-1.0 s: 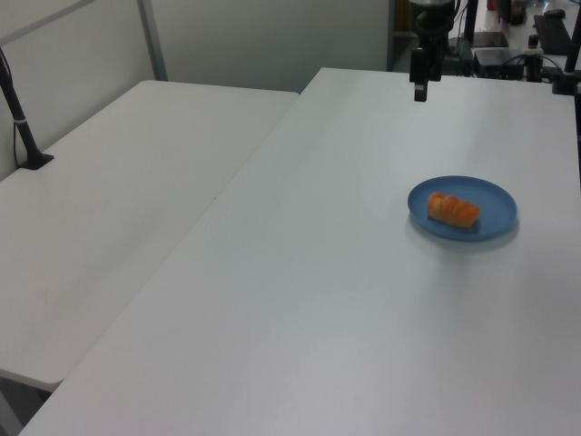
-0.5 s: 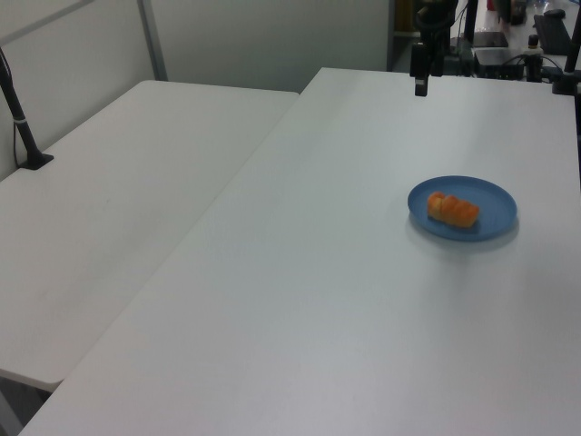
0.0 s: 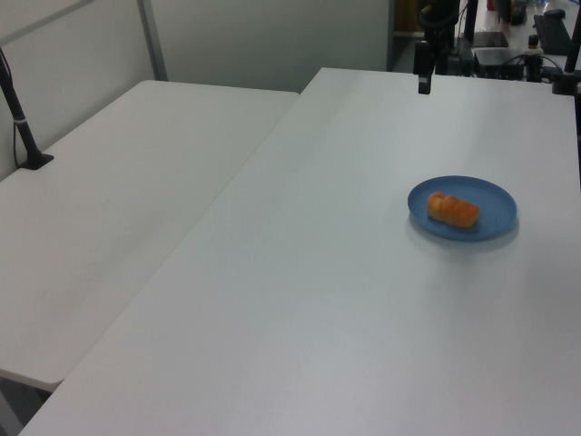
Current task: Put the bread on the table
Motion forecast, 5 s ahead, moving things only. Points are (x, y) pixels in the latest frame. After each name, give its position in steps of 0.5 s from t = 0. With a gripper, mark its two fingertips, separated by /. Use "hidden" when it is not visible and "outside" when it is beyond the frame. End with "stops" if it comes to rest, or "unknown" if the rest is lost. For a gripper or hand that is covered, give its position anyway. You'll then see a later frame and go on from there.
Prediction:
orange bread roll: (453, 210) (453, 210) (453, 210) (454, 209) (455, 208) (455, 183) (448, 125) (424, 109) (384, 131) (357, 155) (345, 176)
robot gripper: (424, 92)/(440, 74) (439, 133)/(454, 114) (447, 184)/(462, 164) (451, 208)/(461, 191) (453, 212)/(459, 199) (455, 185)/(458, 175) (448, 128)/(452, 119) (424, 112)/(428, 103) (384, 133)/(388, 124) (357, 157)/(360, 147) (344, 180)/(348, 168)

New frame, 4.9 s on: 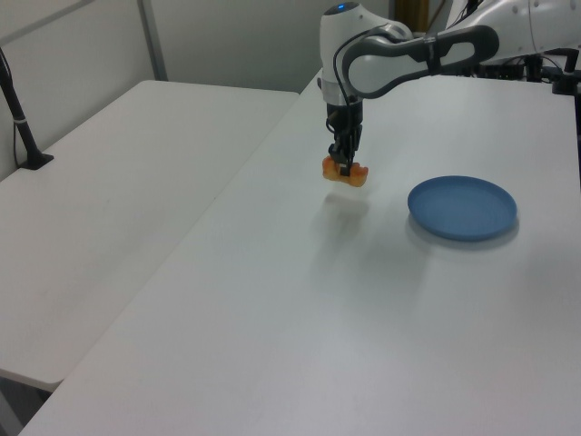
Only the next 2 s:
orange bread roll: (345, 172) (344, 185) stops
robot gripper: (345, 174)/(349, 163) (340, 194)/(348, 178) (337, 199)/(350, 180) (333, 186)/(349, 167) (341, 154)/(358, 136)

